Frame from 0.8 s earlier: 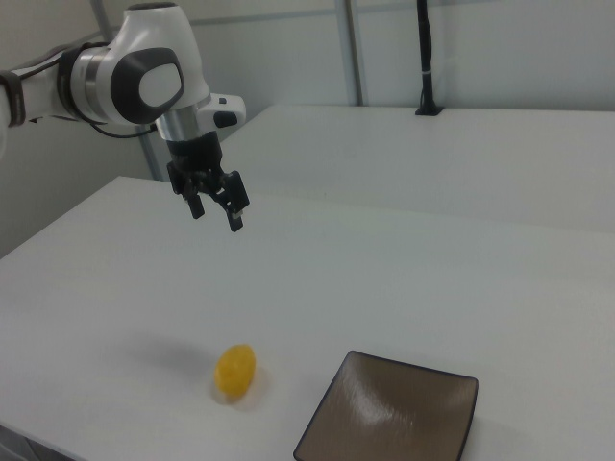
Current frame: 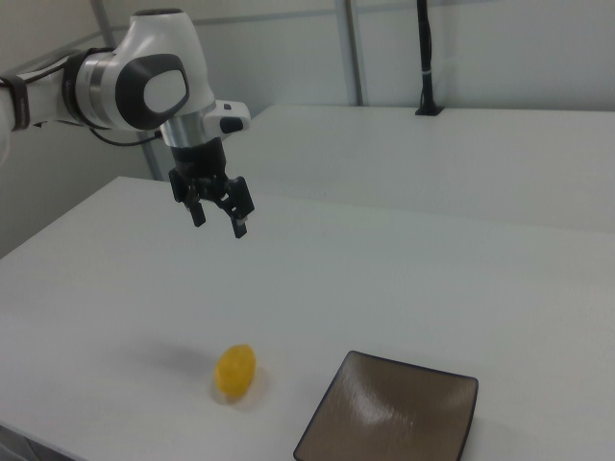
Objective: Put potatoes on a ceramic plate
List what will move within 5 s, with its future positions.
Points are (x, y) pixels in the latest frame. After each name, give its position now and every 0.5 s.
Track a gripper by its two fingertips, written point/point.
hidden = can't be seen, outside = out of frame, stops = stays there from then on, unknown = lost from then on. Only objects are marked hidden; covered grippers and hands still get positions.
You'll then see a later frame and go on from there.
yellow potato: (235, 372) (235, 372) (235, 372) (236, 372) (236, 371) (239, 365) (247, 350) (255, 335) (289, 341) (321, 353) (350, 372)
gripper: (241, 236)/(203, 226) (231, 267)/(188, 260) (246, 309)/(202, 306) (249, 337)/(203, 336) (257, 358)/(211, 358) (257, 372)/(224, 373) (259, 363)/(227, 364) (274, 337)/(241, 338) (307, 341)/(272, 341) (348, 359)/(310, 359) (373, 369)/(326, 368)

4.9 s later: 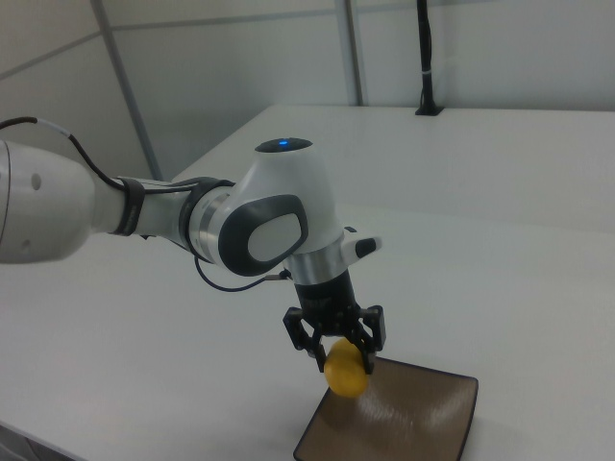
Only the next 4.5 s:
yellow potato: (347, 368) (376, 407) (391, 431) (386, 433) stops
gripper: (369, 370)/(328, 370) (381, 362)/(325, 361) (364, 329)/(310, 320) (328, 301)/(278, 285) (278, 237)/(234, 223) (263, 220)/(226, 209) (273, 229)/(238, 218) (273, 230)/(239, 219) (272, 231)/(238, 219) (271, 237)/(237, 223)

